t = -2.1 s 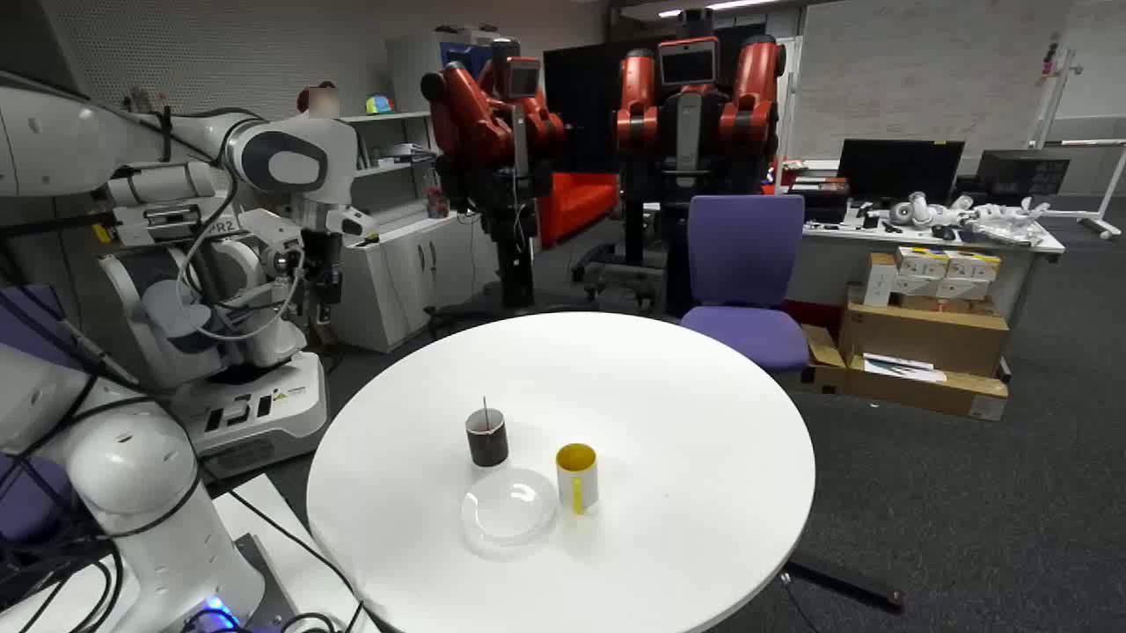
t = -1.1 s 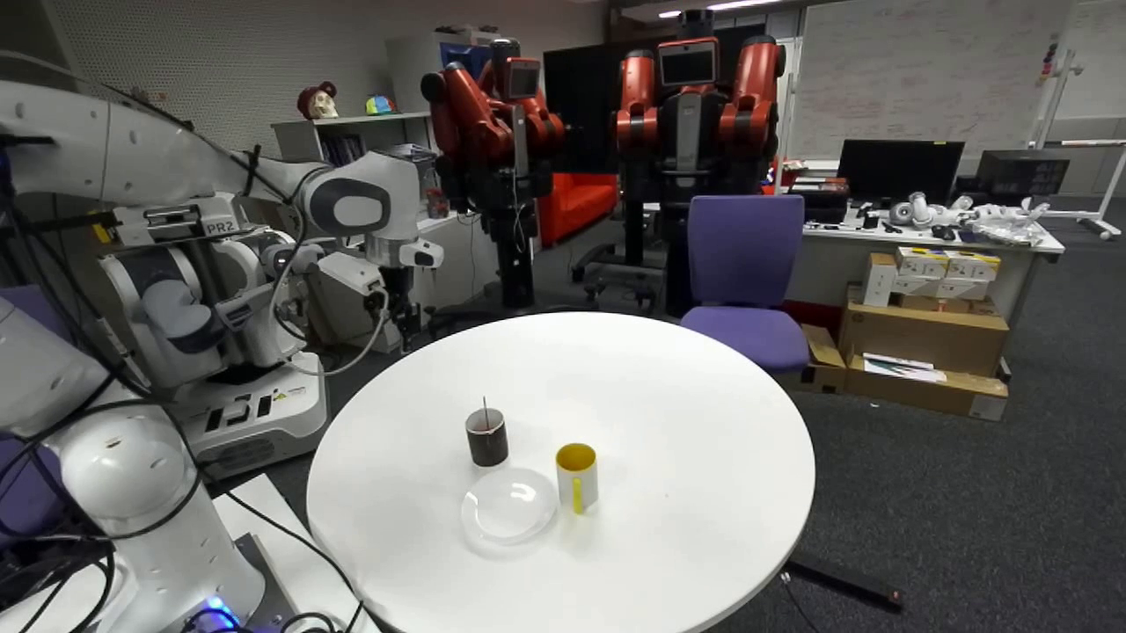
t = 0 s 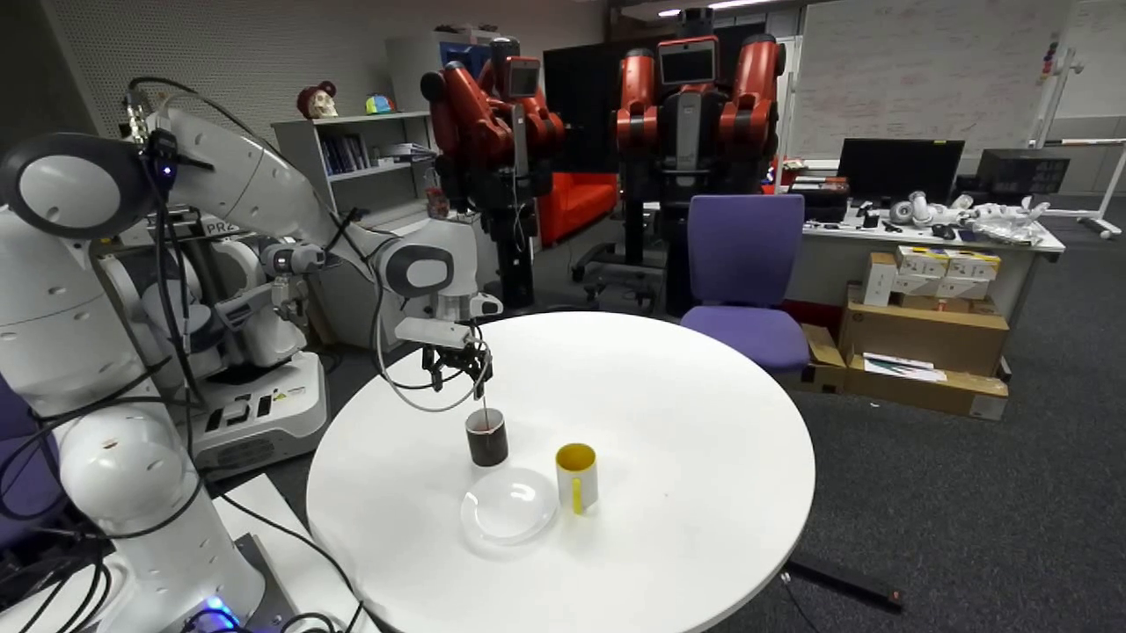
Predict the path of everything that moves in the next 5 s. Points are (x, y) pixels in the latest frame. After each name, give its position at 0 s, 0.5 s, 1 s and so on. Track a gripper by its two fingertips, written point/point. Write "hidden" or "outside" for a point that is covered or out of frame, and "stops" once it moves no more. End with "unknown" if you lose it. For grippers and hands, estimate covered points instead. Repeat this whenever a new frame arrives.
gripper: (479, 399)/(442, 392) (480, 398)/(443, 391) (493, 399)/(456, 394) (507, 399)/(469, 397) (513, 393)/(476, 393) (513, 390)/(477, 391) (504, 394)/(468, 394) (497, 402)/(464, 401) (496, 401)/(468, 400) (496, 402)/(471, 400) (499, 402)/(477, 401)

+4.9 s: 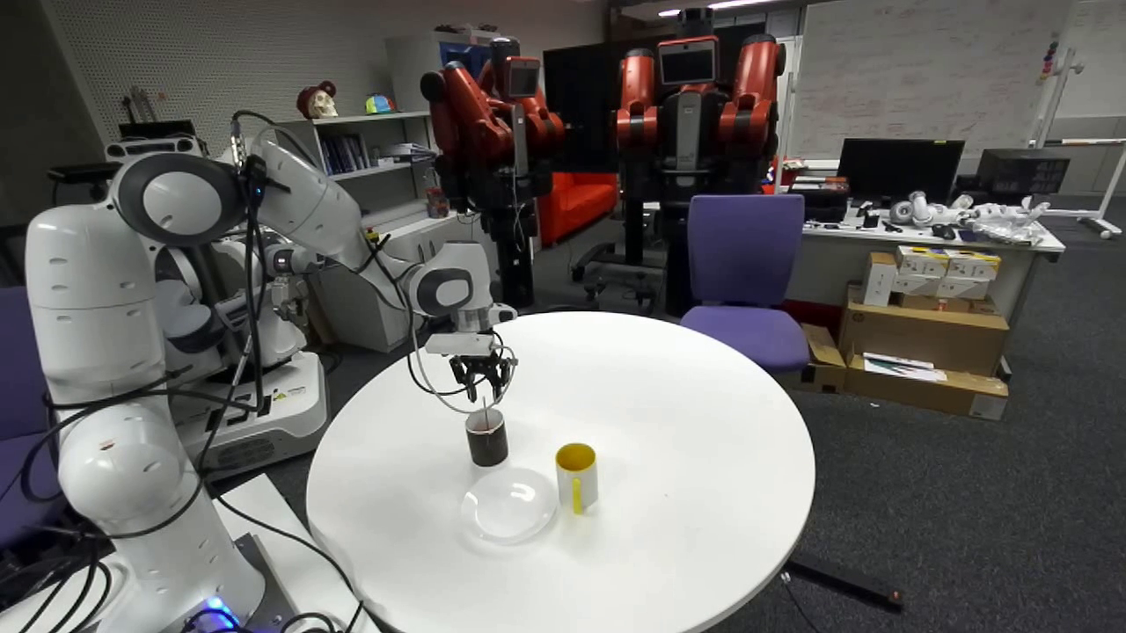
gripper: (499, 402)/(476, 401) (496, 406)/(479, 405) (486, 407)/(485, 407) (486, 407)/(485, 407) (488, 407)/(487, 407) (488, 404)/(488, 404) (487, 402)/(486, 402) (484, 401)/(483, 401) (479, 403)/(478, 403) (472, 408)/(472, 408) (475, 412)/(474, 411)

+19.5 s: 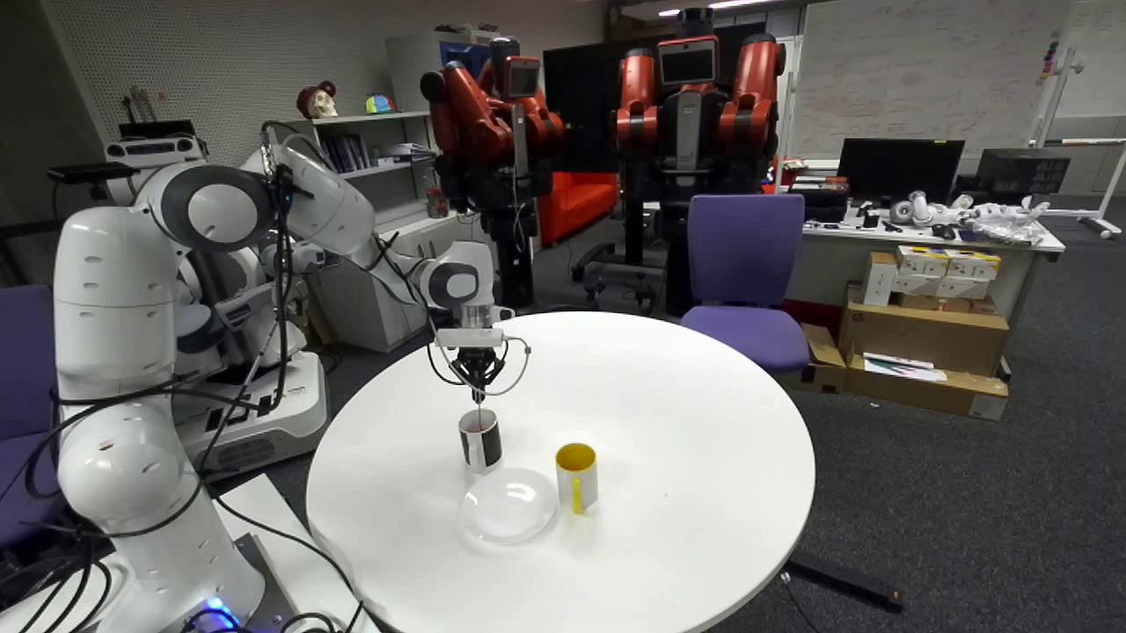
dark mug with white handle: (480, 438) (478, 439) (475, 441) (470, 441) (457, 443) stops
thin metal spoon: (480, 422) (475, 424) (470, 427) (465, 427) (454, 427) (450, 422) (449, 420) (449, 420) (457, 422) stops
gripper: (481, 402)/(480, 402) (474, 405)/(473, 405) (473, 406)/(472, 406) (468, 406)/(467, 406) (458, 406)/(458, 406) (456, 399)/(455, 399) (455, 397)/(454, 397) (456, 397)/(455, 397) (462, 400)/(461, 400) stops

